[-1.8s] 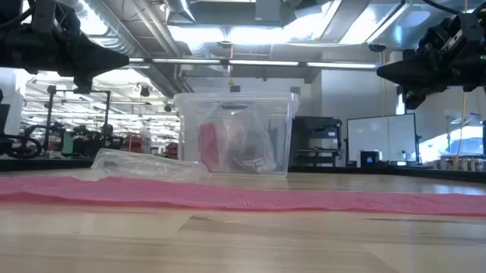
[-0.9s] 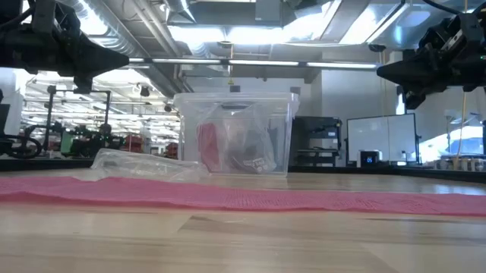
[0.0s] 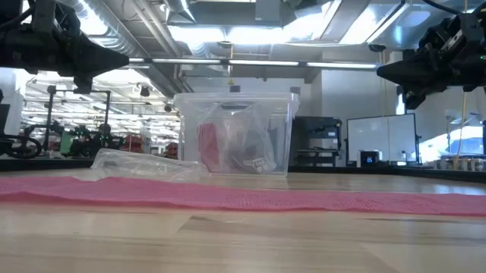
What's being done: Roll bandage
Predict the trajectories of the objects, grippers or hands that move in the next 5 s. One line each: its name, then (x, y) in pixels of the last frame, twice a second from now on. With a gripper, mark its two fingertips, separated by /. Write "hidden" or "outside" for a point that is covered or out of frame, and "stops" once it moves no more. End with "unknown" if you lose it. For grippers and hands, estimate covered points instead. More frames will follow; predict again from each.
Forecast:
robot's left gripper: (130, 64)/(130, 63) (130, 64)/(130, 64) (130, 50)/(130, 50) (145, 12)/(145, 12) outside outside outside (476, 31)/(484, 27) outside outside outside
robot's right gripper: (378, 74)/(377, 75) (378, 74)/(377, 75) (376, 77)/(375, 78) (375, 68)/(375, 68) (384, 51)/(384, 52) (391, 20)/(390, 21) (427, 18)/(426, 19) outside outside outside outside

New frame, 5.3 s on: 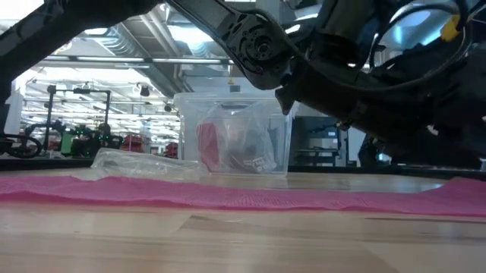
pink bandage: (251, 196) (253, 196) (256, 196) (266, 193) (277, 190) (266, 129) (216, 106) (230, 107) (246, 108) (275, 114) (280, 113)
robot's left gripper: (482, 165)/outside (484, 170)/outside (481, 181)/outside outside (483, 93)/(484, 93) outside outside outside outside outside outside

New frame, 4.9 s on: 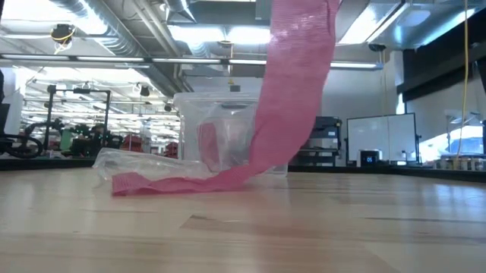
pink bandage: (276, 114) (295, 112) (244, 124) (216, 128) (218, 124) (231, 119) (240, 115) (242, 110) (240, 110) (242, 110) (259, 104)
robot's right gripper: outside outside outside outside/(355, 4) (356, 37)/(348, 58) (335, 37)/(329, 61) (315, 61)/(318, 77) (308, 51)/(310, 70) (270, 62)/(275, 79) (267, 61)/(267, 63) (282, 16)/(282, 16)

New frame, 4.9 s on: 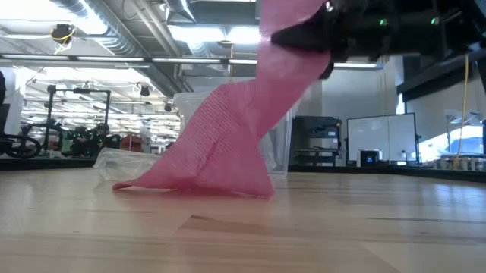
pink bandage: (243, 106) (325, 95) (328, 87) (325, 62) (310, 11) (314, 1) (317, 8) (325, 11) (331, 33) (336, 46) (329, 67)
robot's left gripper: outside outside outside outside outside outside (283, 5)/(283, 5) outside (300, 7)/(300, 7) (308, 31)/(309, 30) (304, 38)/(304, 37)
robot's right gripper: (273, 34)/(273, 36) outside outside outside outside outside outside outside (246, 45)/(252, 56) (249, 62)/(259, 83) (283, 37)/(285, 70)

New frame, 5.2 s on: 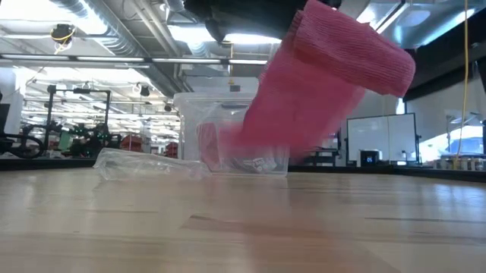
pink bandage: (323, 81) (316, 96) (313, 99) (308, 93) (302, 87) (300, 86) (312, 83) (314, 84) (308, 88) (301, 91) (298, 92)
robot's left gripper: (303, 38)/(304, 37) (305, 37)/(306, 36) (309, 39)/(310, 38) (309, 40)/(310, 39) outside outside outside outside outside outside outside
robot's right gripper: (276, 28)/(280, 58) outside outside outside/(349, 16) outside outside outside outside (307, 50)/(308, 51) outside/(342, 18) outside/(321, 5)

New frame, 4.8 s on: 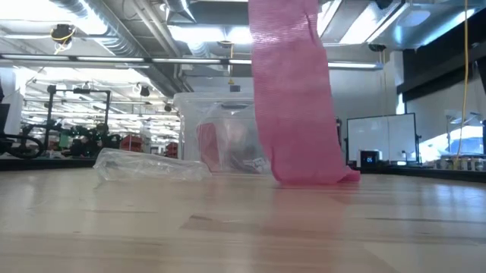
pink bandage: (296, 93) (300, 91) (303, 89) (297, 88) (280, 86) (270, 83) (268, 85) (276, 86) (308, 84) (366, 65) (427, 39)
robot's right gripper: outside outside/(295, 19) (286, 9)/(286, 10) (292, 10)/(292, 10) (290, 6)/(290, 8) (302, 10)/(297, 28) (271, 31)/(274, 42) (254, 41)/(254, 42) outside outside outside

